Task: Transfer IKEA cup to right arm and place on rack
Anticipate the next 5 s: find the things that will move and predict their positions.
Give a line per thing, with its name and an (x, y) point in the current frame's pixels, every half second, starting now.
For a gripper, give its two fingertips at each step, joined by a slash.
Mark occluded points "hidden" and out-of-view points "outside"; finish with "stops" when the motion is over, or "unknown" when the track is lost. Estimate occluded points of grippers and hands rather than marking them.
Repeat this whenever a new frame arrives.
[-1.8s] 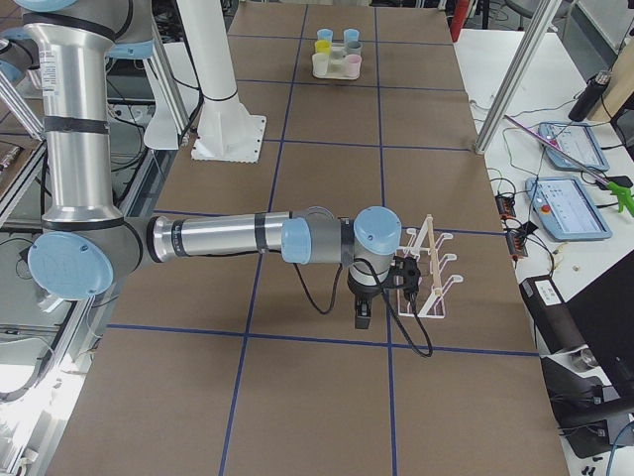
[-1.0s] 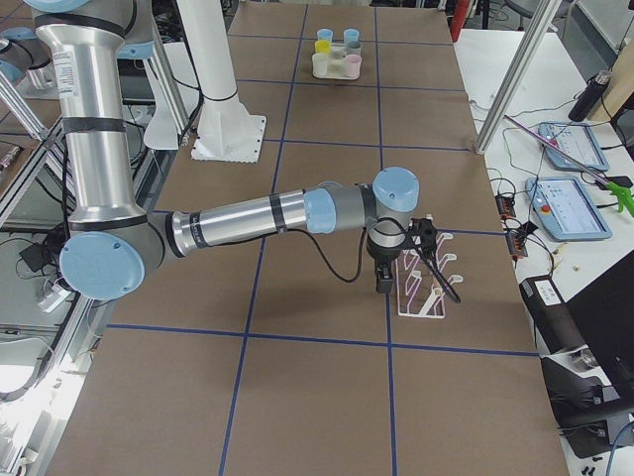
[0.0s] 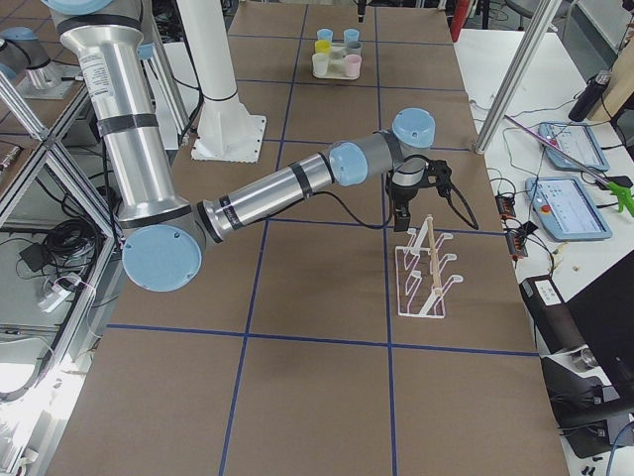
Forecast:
light blue cup: (351, 38) (351, 38) (351, 38) (351, 38) (351, 38) (351, 34) (363, 23) (384, 6) (389, 19) (394, 35) (398, 49)
robot's left gripper: (363, 15)/(361, 21) (357, 24)/(355, 30) (355, 26)/(354, 32) (353, 29)/(351, 34) (352, 32)/(350, 35) (350, 31)/(349, 31) (358, 12)/(358, 12) outside (395, 0)/(395, 0) (393, 28)/(393, 28) (391, 49)/(391, 49)
robot's right gripper: (393, 202)/(398, 230) (403, 176)/(406, 204) (406, 154)/(408, 180) (405, 138)/(406, 164) (403, 135)/(404, 160) (402, 134)/(404, 159) (402, 133)/(403, 158) (402, 133)/(403, 157) (396, 120)/(394, 141) (398, 101)/(392, 124) (403, 81)/(394, 106)

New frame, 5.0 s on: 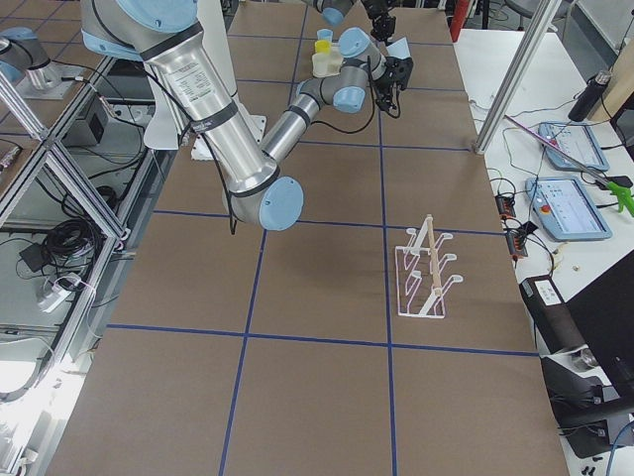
light blue cup: (398, 50) (401, 47) (403, 45) (406, 43) (404, 44) (401, 47) (397, 50) (400, 51) (406, 54) (419, 97) (433, 140)
robot's left gripper: (391, 48)/(391, 48) (391, 45)/(391, 44) (394, 43)/(395, 42) (391, 44)/(391, 44) (388, 45)/(389, 44) (382, 49)/(382, 49) (379, 52)/(379, 51) (375, 58)/(383, 50) (368, 61)/(387, 39) (371, 61)/(388, 37) (385, 61)/(397, 38)
robot's right gripper: (402, 82)/(394, 108) (407, 60)/(397, 87) (407, 45)/(396, 73) (404, 37)/(394, 65) (404, 34)/(394, 63) (404, 36)/(394, 64) (404, 38)/(394, 64) (404, 40)/(397, 61) (414, 40)/(406, 62) (431, 72)/(425, 94) (442, 128)/(438, 150)

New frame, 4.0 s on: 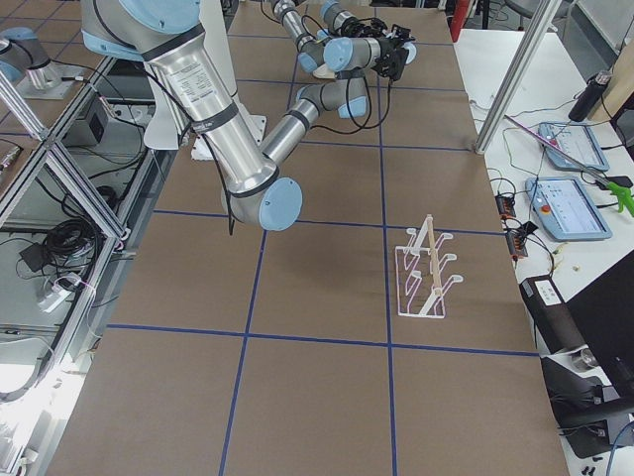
light blue cup: (405, 52) (419, 94) (432, 137) (445, 180) (439, 209) (430, 236) (425, 253) (421, 264) (417, 276) (415, 282) (414, 282)
robot's left gripper: (368, 62)/(387, 40) (371, 61)/(388, 37) (384, 61)/(397, 38) (397, 42)/(406, 26) (402, 19)/(409, 7) stops
robot's right gripper: (412, 40)/(404, 61) (430, 69)/(424, 91) (441, 124)/(437, 146) (450, 176)/(449, 197) (457, 218)/(458, 237) (444, 236)/(445, 255) (435, 245)/(436, 264) (438, 257)/(439, 275) (437, 257)/(438, 275) (432, 254)/(433, 279) (427, 238)/(430, 263)

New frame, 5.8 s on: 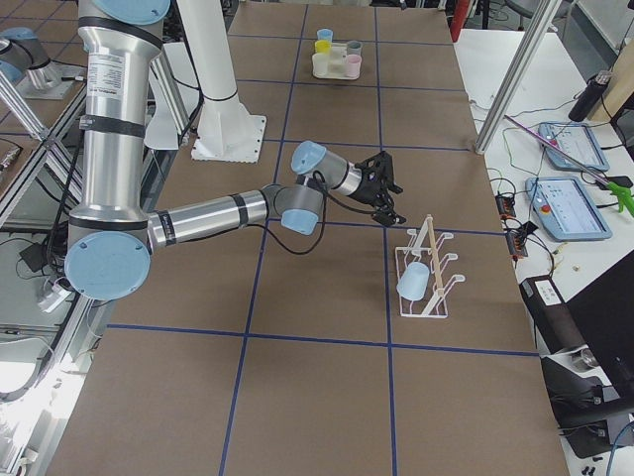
grey cup: (354, 51) (354, 51) (354, 51) (354, 51) (354, 51) (354, 51) (354, 51) (358, 44) (364, 36) (379, 28) (393, 25)
robot's left gripper: (404, 9)/(405, 9) (405, 5)/(404, 15) (382, 23)/(379, 33) (367, 32)/(363, 42) (360, 35)/(357, 43) (357, 39)/(353, 46) (354, 44)/(354, 45) (352, 42)/(352, 42) (353, 29)/(353, 29) (379, 18)/(379, 19) (392, 15)/(392, 15)
robot's right gripper: (402, 195)/(405, 222) (402, 166)/(399, 196) (399, 141)/(393, 171) (396, 132)/(389, 161) (397, 129)/(390, 158) (397, 129)/(390, 158) (397, 127)/(390, 157) (397, 125)/(391, 155) (397, 124)/(391, 154) (393, 120)/(387, 149) (388, 98)/(381, 126)

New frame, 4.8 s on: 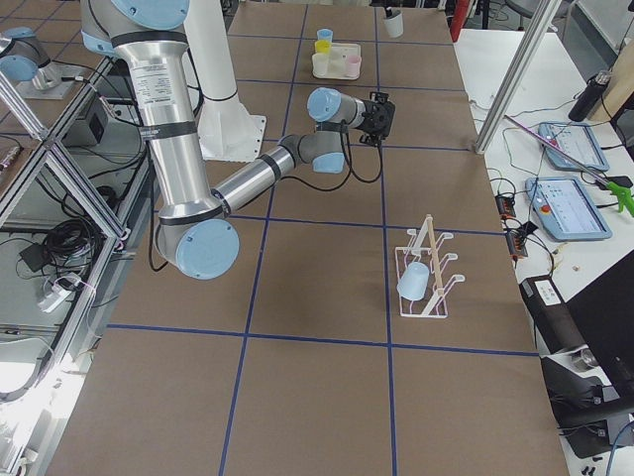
grey cup: (393, 24) (393, 28) (393, 33) (393, 37) (392, 42) (390, 47) (389, 49) (388, 51) (388, 52) (389, 52) (396, 64)
robot's left gripper: (390, 15)/(390, 15) (394, 18)/(394, 18) (392, 33)/(392, 33) (384, 41)/(385, 40) (382, 45)/(382, 44) (378, 51)/(378, 51) (376, 52)/(376, 52) (373, 55)/(373, 54) (372, 54)/(373, 54) (370, 59)/(375, 52) (363, 65)/(378, 42)
robot's right gripper: (391, 108)/(384, 137) (381, 78)/(373, 106) (378, 58)/(370, 85) (384, 45)/(376, 73) (394, 35)/(385, 63) (395, 33)/(386, 60) (395, 35)/(386, 62) (395, 36)/(386, 63) (395, 38)/(387, 62) (396, 41)/(389, 61) (403, 41)/(396, 61)

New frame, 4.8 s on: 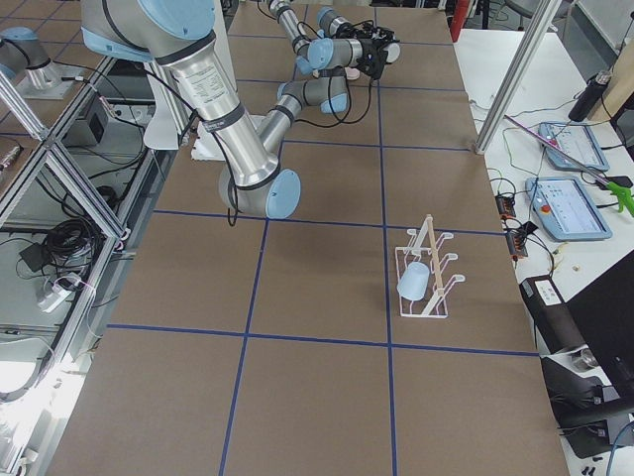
grey cup: (389, 52) (408, 86) (426, 120) (430, 168) (430, 220) (421, 228) (417, 233) (414, 237) stops
robot's right gripper: (398, 41)/(391, 61) (421, 47)/(414, 68) (440, 100)/(435, 122) (440, 165)/(438, 187) (442, 214)/(443, 233) (433, 222)/(434, 239) (427, 223)/(427, 241) (426, 227)/(426, 244) stops

